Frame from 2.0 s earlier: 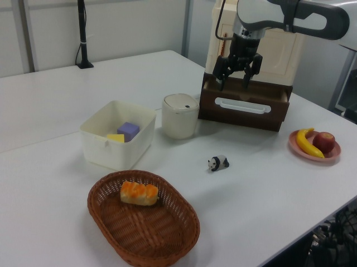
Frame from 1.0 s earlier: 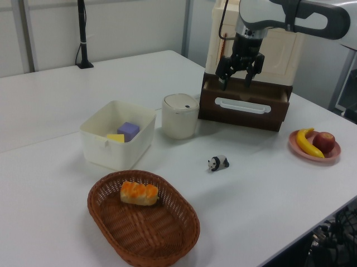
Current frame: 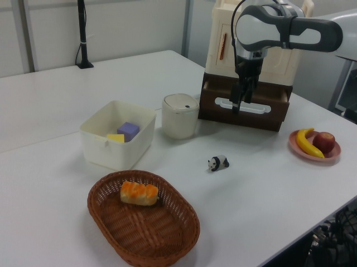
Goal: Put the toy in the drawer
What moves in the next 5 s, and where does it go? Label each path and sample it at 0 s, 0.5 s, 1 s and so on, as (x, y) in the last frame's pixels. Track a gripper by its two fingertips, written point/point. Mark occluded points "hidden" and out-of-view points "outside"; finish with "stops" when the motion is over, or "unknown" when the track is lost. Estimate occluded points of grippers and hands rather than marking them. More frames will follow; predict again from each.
gripper: (248, 102)/(233, 111) (248, 102)/(233, 111) (247, 103)/(236, 113) (244, 113)/(237, 126) (243, 119)/(245, 132) (234, 125)/(237, 139) (228, 136)/(233, 150) (224, 143)/(229, 158) (223, 151)/(229, 165) (218, 150)/(224, 165) (217, 156)/(220, 165)

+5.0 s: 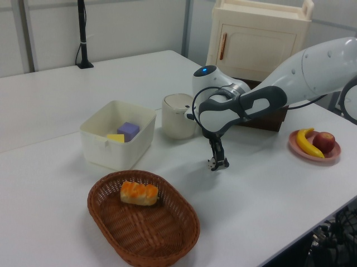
toy panda: (219, 163) (218, 162) (213, 147) (212, 121) (222, 95) (238, 81) (249, 79) (251, 83) (249, 89) (243, 94) (239, 96)
gripper: (217, 156)/(220, 165) (217, 157)/(220, 164) (213, 145)/(215, 152) (212, 116)/(211, 122) (221, 92)/(216, 96) (243, 77)/(236, 80) (254, 73)/(247, 77) (254, 79)/(247, 82) (254, 84)/(247, 87) (260, 81)/(245, 88) (257, 78)/(239, 84)

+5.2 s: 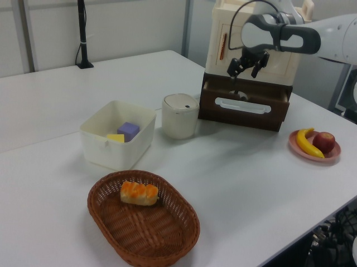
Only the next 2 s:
gripper: (252, 77)/(233, 83) (234, 82)/(211, 86) (234, 92)/(209, 97) (244, 86)/(221, 91) (245, 85)/(222, 90)

